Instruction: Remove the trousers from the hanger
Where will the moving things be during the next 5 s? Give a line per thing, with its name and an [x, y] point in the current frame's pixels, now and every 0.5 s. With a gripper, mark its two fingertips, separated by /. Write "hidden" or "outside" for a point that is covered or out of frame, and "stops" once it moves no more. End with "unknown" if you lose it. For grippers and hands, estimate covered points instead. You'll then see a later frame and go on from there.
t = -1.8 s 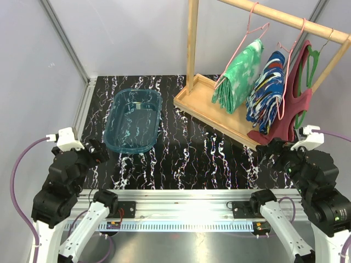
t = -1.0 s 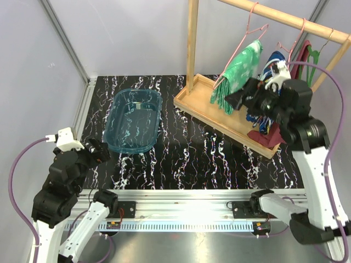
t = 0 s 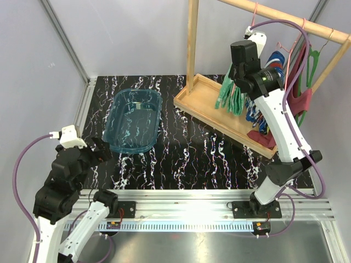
green tie-dye trousers: [236, 80] [233, 81] [233, 86] [233, 79] [232, 79] [207, 93] [178, 102] [194, 101] [189, 100] [192, 101] [195, 102]
pink wire hanger: [245, 49] [244, 49] [241, 49] [243, 45] [242, 45] [212, 59] [183, 68] [197, 65] [202, 63] [205, 65] [207, 66]
robot's left gripper: [86, 149]/[108, 143] [86, 149]/[108, 143] [89, 148]/[111, 142] [93, 145]/[115, 140] [111, 133]/[131, 131] [160, 123]/[179, 131] [168, 112]/[189, 123] [168, 108]/[189, 119] [178, 103]/[195, 114] [183, 100]/[200, 112] [191, 103]/[204, 112]
robot's right gripper: [239, 71]/[239, 71] [242, 67]/[242, 67] [243, 58]/[243, 58] [247, 49]/[247, 49] [247, 49]/[247, 49] [225, 84]/[225, 84] [191, 90]/[191, 90] [201, 84]/[201, 84] [201, 86]/[201, 86] [205, 87]/[205, 87] [206, 87]/[206, 87]

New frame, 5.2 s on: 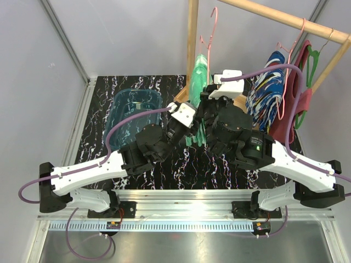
green tie-dye trousers: [197, 102] [200, 101] [203, 101] [200, 101] [200, 101] [202, 102] [203, 102] [203, 103] [201, 107] [189, 112] [173, 107]
pink wire hanger: [207, 66] [209, 65] [211, 64] [209, 64] [209, 65] [212, 66] [212, 67] [211, 69] [209, 76] [204, 103] [203, 116]
robot's left gripper: [191, 102]/[203, 110] [189, 101]/[205, 112] [189, 101]/[205, 111] [191, 101]/[206, 111] [194, 101]/[205, 108] [189, 98]/[204, 106] [195, 99]/[211, 109] [198, 100]/[211, 107] [201, 101]/[204, 102] [188, 99]/[190, 100] [159, 85]/[161, 85]
robot's right gripper: [207, 88]/[207, 88] [209, 86]/[209, 86] [210, 86]/[210, 86] [208, 86]/[208, 86] [207, 87]/[207, 87] [208, 87]/[208, 87] [211, 88]/[211, 88] [212, 90]/[212, 90] [209, 97]/[209, 97] [204, 121]/[204, 121] [203, 131]/[203, 131]

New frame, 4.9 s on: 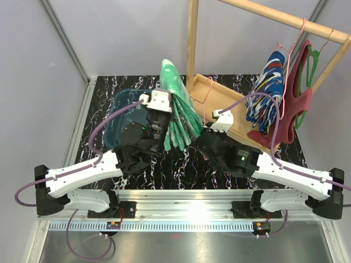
green tie-dye trousers: [178, 107] [157, 106] [132, 109] [109, 114] [117, 118] [126, 118] [133, 117] [136, 117] [137, 118] [138, 121] [137, 122]
pink wire hanger: [203, 117] [204, 116] [210, 116] [214, 116] [210, 116] [206, 116] [204, 114] [204, 111] [207, 105] [223, 89] [228, 65]
robot's left gripper: [169, 88]/[172, 89] [129, 80]/[131, 79] [84, 75]/[86, 74] [89, 92]/[91, 92] [111, 98]/[113, 98] [139, 97]/[140, 98] [147, 100]/[149, 101] [144, 89]/[159, 95] [126, 91]/[140, 88] [130, 116]/[146, 111] [121, 103]/[138, 96]
robot's right gripper: [204, 131]/[204, 131] [212, 133]/[212, 133] [217, 134]/[217, 134] [220, 130]/[220, 130] [217, 131]/[217, 131] [213, 131]/[213, 131] [210, 130]/[210, 130] [210, 126]/[210, 126] [214, 120]/[214, 120] [228, 106]/[228, 106] [229, 85]/[229, 85]

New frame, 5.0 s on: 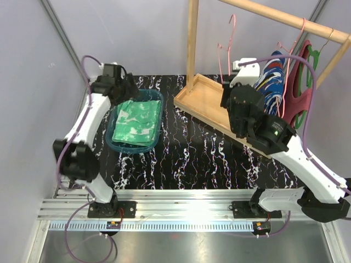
pink wire hanger: [228, 65] [236, 43] [235, 43] [236, 44] [234, 45] [235, 44] [231, 44] [233, 44] [229, 43] [233, 44] [230, 44]
blue patterned trousers: [266, 93] [266, 93] [266, 93] [266, 93] [266, 93] [266, 93] [266, 93] [266, 91] [257, 81] [253, 86] [242, 118]
pink wire hanger: [286, 68] [286, 68] [286, 68] [286, 68] [286, 68] [286, 68] [285, 68] [284, 64] [277, 53] [275, 61] [265, 97]
robot's left gripper: [121, 103]/[138, 96] [105, 123]/[125, 118] [105, 133]/[126, 129] [102, 133]/[123, 129] [101, 134]/[121, 129] [103, 134]/[123, 130] [103, 134]/[124, 131] [104, 135]/[125, 132] [105, 135]/[125, 132] [122, 124]/[142, 122] [202, 126]/[221, 145]
robot's right gripper: [229, 85]/[229, 85] [232, 54]/[232, 54] [229, 58]/[229, 58] [212, 59]/[237, 62] [258, 67]/[288, 71] [275, 89]/[293, 93] [280, 90]/[280, 90] [277, 85]/[277, 85] [275, 71]/[275, 71] [273, 81]/[273, 81] [264, 118]/[264, 118]

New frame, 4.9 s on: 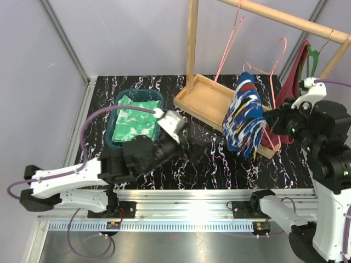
blue patterned trousers: [244, 117] [231, 125] [232, 126] [230, 125] [227, 123] [228, 122] [222, 125] [233, 122] [227, 121] [223, 125] [198, 120]
pink wire hanger: [266, 94] [259, 115] [258, 120] [257, 119] [256, 116] [255, 113] [252, 114] [258, 112] [255, 111] [250, 111] [230, 111]
robot's left gripper: [191, 124]/[210, 140] [234, 141]/[255, 159] [234, 140]/[248, 151] [243, 139]/[244, 140] [229, 137]/[237, 142] [227, 138]/[243, 150] [231, 133]/[241, 140] [233, 134]/[243, 142] [233, 131]/[242, 137] [231, 134]/[231, 134] [208, 126]/[208, 126]
robot's right gripper: [266, 113]/[266, 113] [262, 142]/[262, 142] [260, 143]/[260, 143] [257, 143]/[257, 143] [256, 141]/[256, 141] [256, 135]/[256, 135] [255, 137]/[255, 137] [258, 134]/[258, 134] [256, 133]/[256, 133] [253, 133]/[253, 133] [240, 134]/[240, 134]

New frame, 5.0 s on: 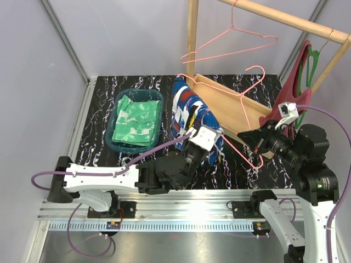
blue patterned trousers: [196, 120] [212, 121] [224, 122] [228, 115] [232, 107] [232, 104] [232, 104] [230, 105] [231, 105] stops
pink wire hanger: [229, 111] [243, 107] [253, 107] [259, 102] [264, 96] [266, 96] [267, 96] [265, 95] stops
robot's left gripper: [207, 126]/[208, 126] [215, 137]/[216, 137] [228, 143]/[232, 147] [229, 138]/[241, 151] [224, 132]/[239, 145] [227, 131]/[239, 140] [225, 130]/[239, 140] [222, 130]/[236, 139] [223, 123]/[237, 131] [226, 121]/[241, 130] [229, 119]/[236, 123]
robot's right gripper: [240, 134]/[240, 134] [252, 128]/[252, 128] [257, 131]/[257, 131] [261, 125]/[261, 125] [263, 123]/[263, 123] [264, 125]/[264, 125] [264, 124]/[264, 124] [263, 123]/[263, 123] [263, 123]/[263, 123] [262, 124]/[262, 124] [258, 125]/[258, 125]

